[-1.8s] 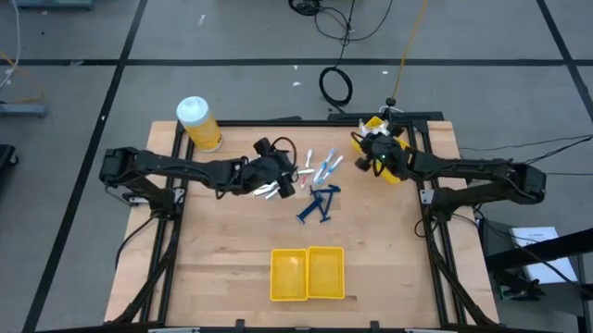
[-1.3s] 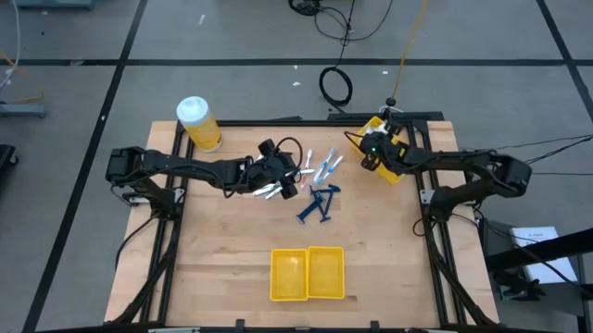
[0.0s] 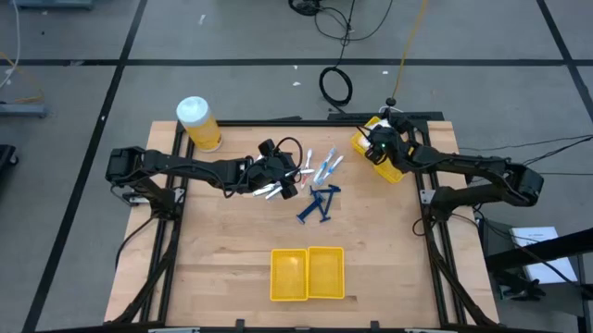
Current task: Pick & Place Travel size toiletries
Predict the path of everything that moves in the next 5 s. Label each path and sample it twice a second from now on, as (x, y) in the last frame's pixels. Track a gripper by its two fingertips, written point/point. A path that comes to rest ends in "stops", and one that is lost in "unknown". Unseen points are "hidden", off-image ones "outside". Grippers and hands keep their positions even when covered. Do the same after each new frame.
silver nail clipper: hidden hidden hidden hidden hidden hidden (251, 166) (251, 166) (251, 166) (250, 166) (267, 163)
robot's left gripper: (294, 154)/(300, 167) (293, 154)/(300, 168) (292, 155)/(299, 168) (293, 154)/(299, 168) (285, 155)/(293, 168) (250, 160)/(259, 170) (239, 166)/(248, 175) (235, 171)/(245, 179) (236, 171)/(246, 178) (239, 173)/(240, 174) (262, 163)/(263, 165)
robot's right gripper: (375, 135)/(387, 124) (381, 122)/(393, 115) (385, 127)/(385, 127) (385, 134)/(385, 134) (371, 127)/(372, 127) (350, 167)/(350, 164) (353, 189)/(354, 173) stops

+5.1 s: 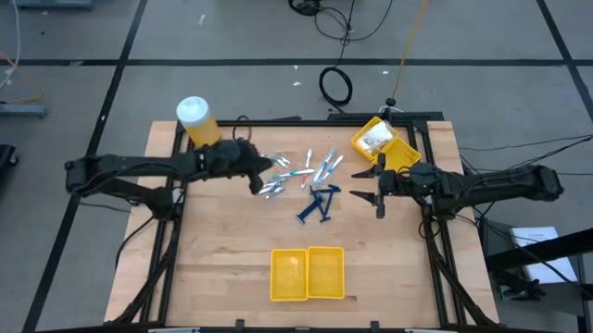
silver nail clipper: (271, 163) (310, 177) (331, 184) (332, 185) (338, 166) hidden hidden hidden (390, 164) stops
robot's left gripper: (274, 163)/(275, 165) (308, 179)/(308, 181) (328, 187)/(328, 190) (328, 186)/(328, 190) (314, 170)/(316, 178) (293, 159)/(298, 168) (289, 156)/(295, 165) (289, 156)/(295, 165) (266, 161)/(273, 168) (256, 162)/(263, 166) (255, 164)/(262, 168)
robot's right gripper: (350, 190)/(350, 176) (327, 186)/(329, 172) (324, 189)/(325, 175) (324, 184)/(324, 180) (334, 165)/(335, 163) (379, 151)/(381, 150) (392, 156)/(396, 154) (386, 158)/(398, 152) (376, 156)/(387, 149) (372, 158)/(382, 151) (372, 158)/(382, 151)

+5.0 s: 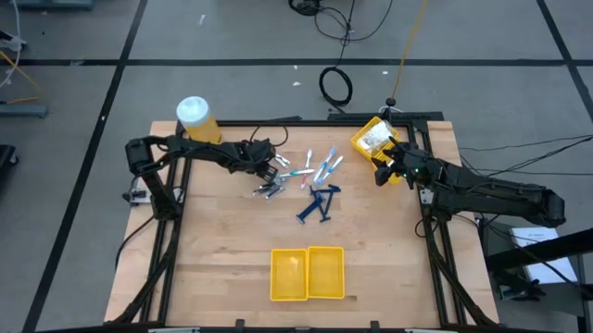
silver nail clipper: hidden hidden hidden (313, 170) (323, 180) (324, 181) (324, 182) (328, 173) hidden hidden hidden
robot's left gripper: (255, 164)/(262, 168) (256, 165)/(256, 165) (278, 153)/(278, 154) (314, 177)/(314, 177) (324, 183)/(324, 184) (323, 184)/(323, 185) (322, 185)/(322, 186) (315, 177)/(317, 186) (284, 148)/(292, 159) (279, 145)/(286, 153) (279, 147)/(287, 154)
robot's right gripper: (372, 158)/(382, 151) (373, 158)/(382, 151) (363, 160)/(370, 152) (351, 175)/(352, 163) (336, 187)/(335, 173) (320, 188)/(320, 176) (321, 182)/(321, 181) (324, 175)/(324, 174) (364, 154)/(365, 153) (392, 152)/(394, 151) (391, 153)/(399, 150)

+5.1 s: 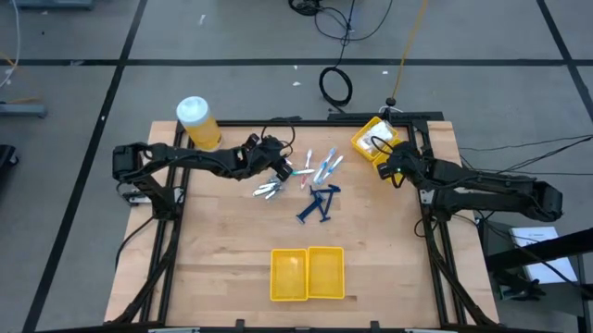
silver nail clipper: hidden (283, 160) (283, 160) hidden hidden (283, 160) (283, 160) (283, 160) hidden (318, 153) (326, 166)
robot's left gripper: (279, 147)/(287, 154) (278, 147)/(281, 157) (276, 139)/(282, 146) (278, 150)/(285, 156) (264, 156)/(270, 163) (270, 151)/(271, 161) (278, 153)/(277, 163) (274, 160)/(273, 169) (274, 167)/(274, 168) (295, 154)/(295, 156) (329, 175)/(329, 177)
robot's right gripper: (391, 154)/(400, 150) (385, 155)/(394, 150) (383, 154)/(393, 149) (378, 152)/(387, 147) (378, 152)/(387, 148) (375, 155)/(384, 150) (375, 155)/(384, 150) (376, 155)/(384, 150) (376, 155)/(384, 150) (362, 157)/(369, 152) (343, 170)/(347, 161)

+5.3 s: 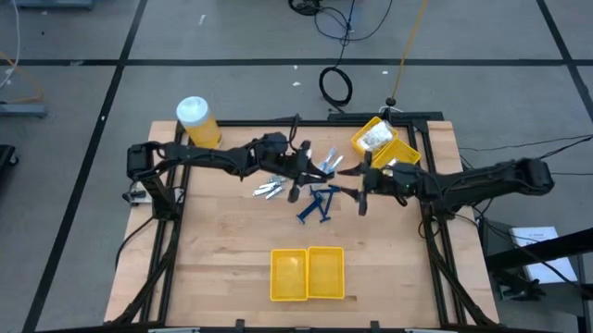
robot's left gripper: (327, 178)/(326, 180) (328, 183)/(328, 185) (328, 187)/(328, 189) (329, 190)/(328, 194) (328, 178)/(329, 193) (307, 150)/(314, 168) (291, 144)/(300, 156) (290, 144)/(298, 156) (268, 170)/(275, 182) (261, 186)/(266, 198) (264, 188)/(267, 199)
robot's right gripper: (334, 186)/(336, 173) (327, 191)/(329, 173) (326, 186)/(327, 179) (326, 189)/(326, 186) (326, 183)/(326, 181) (357, 155)/(359, 154) (395, 158)/(397, 157) (393, 157)/(401, 154) (370, 158)/(377, 152) stops

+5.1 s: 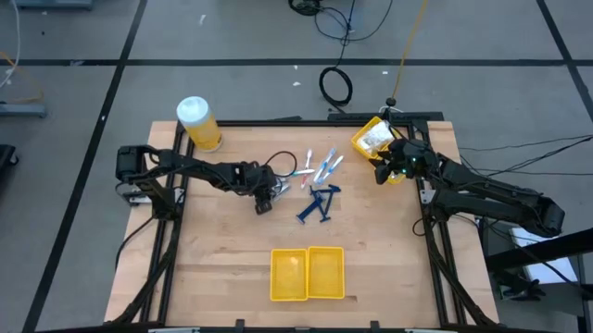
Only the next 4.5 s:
silver nail clipper: hidden hidden hidden (279, 185) (288, 183) (300, 181) (308, 182) (317, 187) (322, 189) (326, 191)
robot's left gripper: (264, 189)/(267, 199) (265, 192)/(266, 194) (272, 187)/(272, 187) (277, 184)/(277, 185) (284, 182)/(284, 183) (302, 180)/(302, 180) (308, 180)/(308, 180) (317, 184)/(317, 184) (323, 191)/(323, 191) (323, 192)/(323, 192)
robot's right gripper: (370, 159)/(376, 153) (370, 159)/(376, 153) (370, 159)/(376, 153) (370, 159)/(376, 153) (367, 157)/(374, 152) (353, 175)/(354, 165) (337, 185)/(337, 174) (323, 200)/(321, 181) (318, 198)/(317, 182) (318, 194)/(318, 192)

